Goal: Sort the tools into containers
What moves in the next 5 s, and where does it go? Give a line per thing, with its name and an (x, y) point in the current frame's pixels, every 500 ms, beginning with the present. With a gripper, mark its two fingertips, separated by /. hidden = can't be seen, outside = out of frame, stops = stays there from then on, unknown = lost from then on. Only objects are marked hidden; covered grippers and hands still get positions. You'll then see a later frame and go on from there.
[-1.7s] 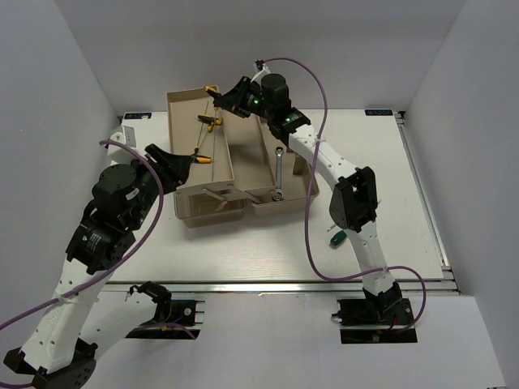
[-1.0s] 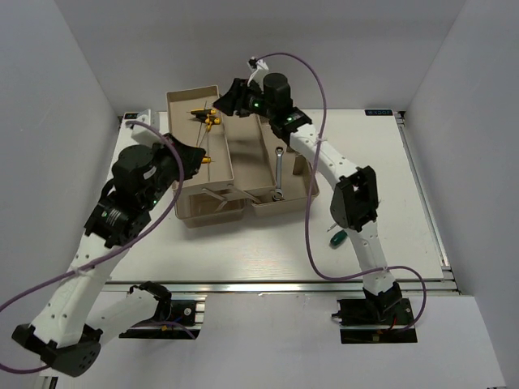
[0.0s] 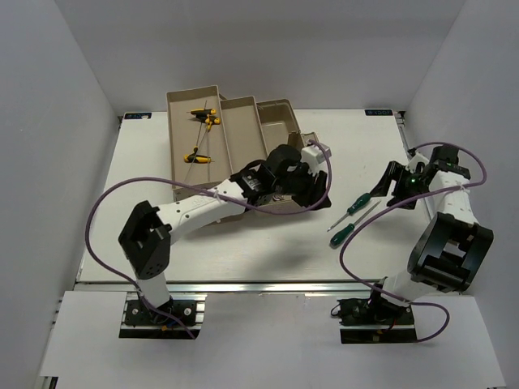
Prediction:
green-handled screwdriver: (351, 211) (351, 211) (351, 211) (351, 212) (357, 193) (358, 146) (263, 140) (245, 150) hidden hidden hidden
robot's left gripper: (322, 198)/(331, 204) (293, 198)/(308, 208) (281, 198)/(298, 206) (278, 197)/(295, 204) (277, 198)/(294, 205) (273, 196)/(290, 202) (242, 175)/(261, 179) (248, 181)/(267, 185) (315, 193)/(322, 198) (336, 224)/(350, 237) (337, 235)/(347, 245)
robot's right gripper: (369, 195)/(386, 204) (356, 193)/(372, 203) (354, 195)/(366, 201) (356, 198)/(362, 202) (364, 177)/(370, 183) (374, 121)/(380, 127) (263, 110)/(269, 111) (247, 126)/(260, 125) (366, 102)/(367, 102) (398, 172)/(408, 178) (395, 173)/(404, 179)

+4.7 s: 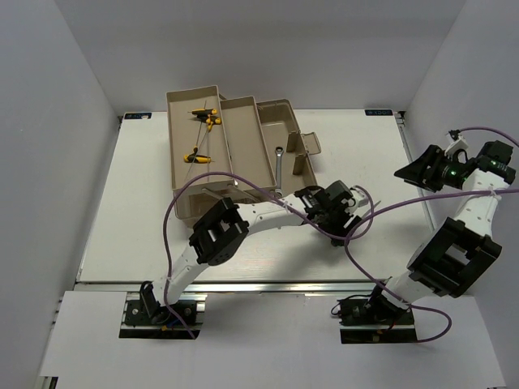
green-handled screwdriver: (352, 228) (352, 228) (324, 175) (292, 112) (252, 117) (252, 150) (254, 160) stops
robot's left gripper: (334, 231)/(347, 244) (339, 235)/(345, 241) (339, 202)/(346, 207) (309, 134)/(318, 135) (246, 145)/(255, 143) (241, 161)/(257, 158) (242, 139)/(242, 139) (154, 207)/(169, 195) (139, 242)/(152, 229) (139, 242)/(152, 229) (155, 258)/(165, 246)
robot's right gripper: (396, 173)/(405, 178) (393, 175)/(402, 181) (395, 180)/(395, 180) (393, 180)/(393, 180) (372, 176)/(372, 176) (350, 175)/(355, 175) (321, 174)/(324, 163) (231, 244)/(218, 228) (196, 233)/(189, 216) (193, 219)/(191, 215) (204, 213)/(204, 213)

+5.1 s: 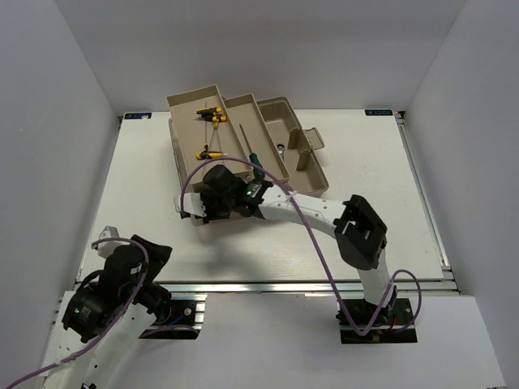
beige toolbox with translucent lid: (242, 156) (243, 150) (244, 151) (246, 152) (251, 150) (260, 146) (275, 144) (284, 149) (279, 150) (257, 153) (253, 154)
yellow and black T-handle hex key: (208, 119) (236, 111) (239, 114) (245, 114) (253, 112) (263, 113) (276, 117) (280, 122) (278, 123) (268, 128) (266, 130)
robot's left gripper: (159, 260)/(170, 247) (196, 253)/(203, 243) (195, 217)/(197, 210) (209, 177)/(211, 172) (210, 177)/(213, 172) (212, 161)/(214, 156) (240, 135)/(242, 131) (246, 141)/(251, 133) (217, 153)/(229, 144) (199, 164)/(215, 157) (198, 141)/(215, 138)
robot's right gripper: (206, 211)/(206, 211) (218, 198)/(218, 198) (226, 203)/(226, 203) (230, 211)/(229, 195) (264, 155)/(264, 155) (344, 156)/(344, 156) (317, 171)/(317, 171) (323, 165)/(323, 165) (314, 156)/(315, 155) (282, 175)/(282, 175) (319, 167)/(319, 167)

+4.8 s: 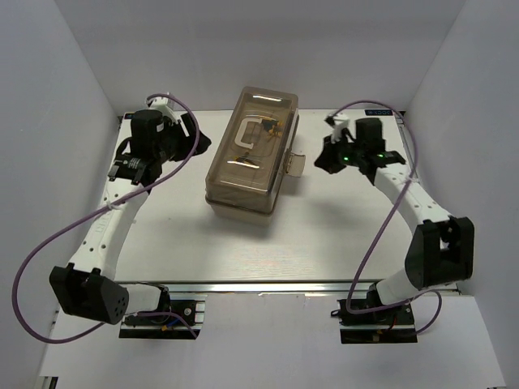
robot's left gripper: (192, 146)/(210, 141) (213, 139)/(230, 140) (215, 136)/(232, 139) (222, 142)/(238, 146) stops
robot's right gripper: (313, 164)/(313, 164) (303, 188)/(303, 188) (291, 173)/(291, 173) (285, 168)/(285, 168) (285, 166)/(285, 166) (285, 166)/(285, 166) (286, 165)/(286, 165) (291, 160)/(291, 160) (285, 146)/(285, 146) (289, 135)/(289, 135) (309, 150)/(309, 150)

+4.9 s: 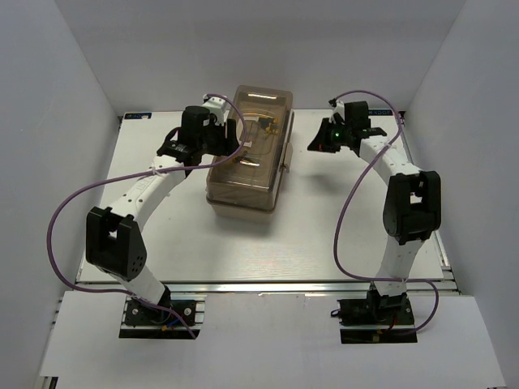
beige toolbox with translucent lid: (251, 152) (251, 152) (251, 152) (252, 149) (252, 149) (249, 150) (235, 150) (229, 150) (229, 150) (237, 155) (259, 170)
yellow and black T-handle hex key: (264, 128) (264, 128) (264, 127) (266, 125) (266, 125) (263, 125) (252, 127) (246, 129) (246, 129) (255, 136) (279, 156)
robot's left gripper: (220, 141)/(238, 144) (213, 130)/(233, 132) (222, 140)/(240, 143) (225, 139)/(241, 142) (224, 139)/(241, 142) (206, 136)/(227, 134) (159, 130)/(187, 126) (186, 123)/(210, 118) (217, 112)/(235, 109) (230, 113)/(245, 114) (263, 129)/(276, 133)
robot's right gripper: (309, 148)/(309, 148) (298, 159)/(298, 159) (292, 161)/(292, 161) (288, 162)/(288, 162) (286, 168)/(286, 168) (285, 177)/(285, 177) (252, 191)/(252, 191) (271, 193)/(271, 193) (288, 206)/(288, 206) (292, 203)/(292, 203) (294, 201)/(294, 201)

